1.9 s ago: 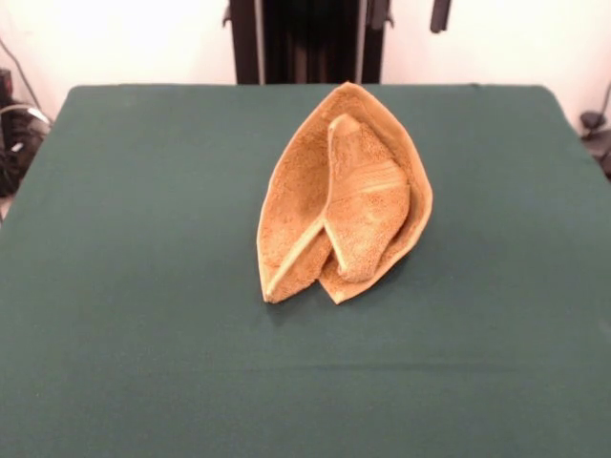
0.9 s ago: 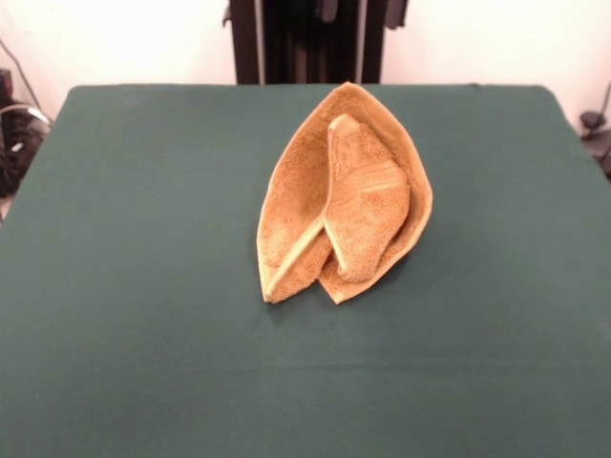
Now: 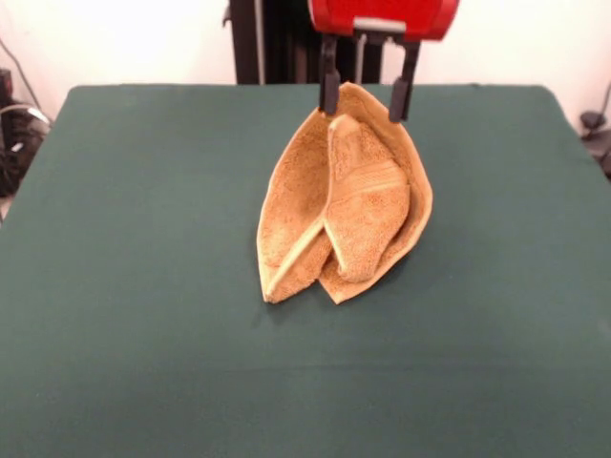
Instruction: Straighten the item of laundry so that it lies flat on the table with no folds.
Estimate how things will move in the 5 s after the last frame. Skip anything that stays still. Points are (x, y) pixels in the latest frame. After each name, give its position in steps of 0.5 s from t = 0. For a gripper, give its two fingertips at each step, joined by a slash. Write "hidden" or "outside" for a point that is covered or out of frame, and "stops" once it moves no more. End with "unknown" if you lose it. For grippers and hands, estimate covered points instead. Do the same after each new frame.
gripper: (390, 116)/(338, 110) (419, 145)/(372, 141) (456, 144)/(410, 141) (440, 165)/(398, 162) (421, 167)/(381, 164) (423, 162)/(385, 159) (406, 158)/(386, 156) (389, 156)/(389, 156) (407, 158)/(369, 154) (420, 161)/(382, 156) (459, 163)/(421, 159)

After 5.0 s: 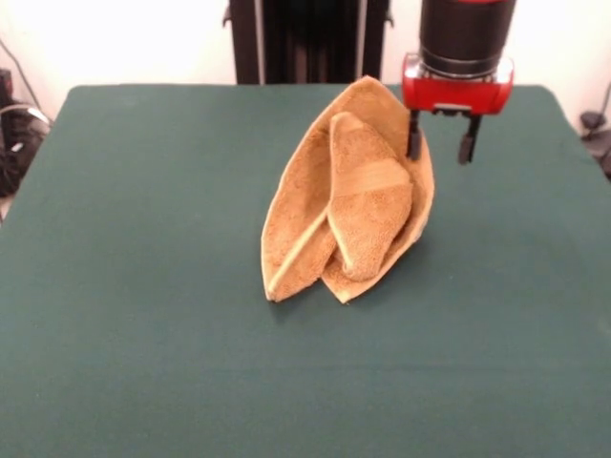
orange towel: (349, 191) (348, 196) (354, 198) (379, 177) (467, 154) (488, 171) (462, 183) (455, 186) (456, 186) (462, 185) (490, 192)
gripper: (461, 163)/(423, 159) (449, 173)/(413, 169) (417, 178)/(417, 178) (436, 146)/(436, 146) (537, 85)/(537, 85) (540, 102)/(540, 102) (438, 178)/(438, 178) (430, 190)/(430, 190) (431, 187)/(431, 187) (440, 181)/(440, 181) (514, 162)/(514, 162)

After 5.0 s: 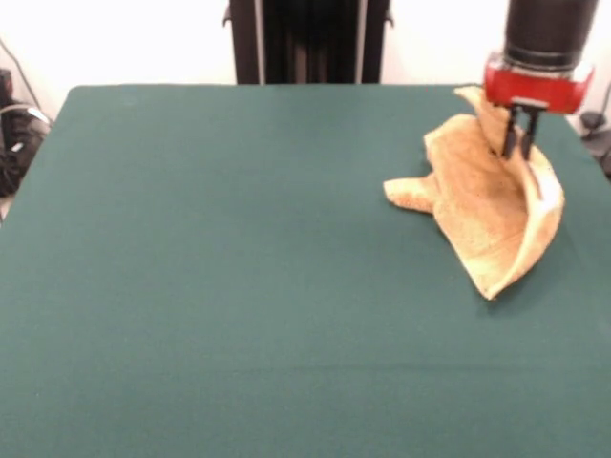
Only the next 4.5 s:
orange towel: (490, 192) (503, 186) (516, 179) (511, 190) (503, 199) (498, 202) stops
gripper: (514, 162)/(514, 162) (577, 158)/(577, 158) (605, 155)/(605, 155) outside/(594, 150) outside/(578, 153) outside/(575, 141) outside/(597, 99) (526, 92)/(480, 85) (418, 112)/(381, 102) (497, 133)/(456, 126)

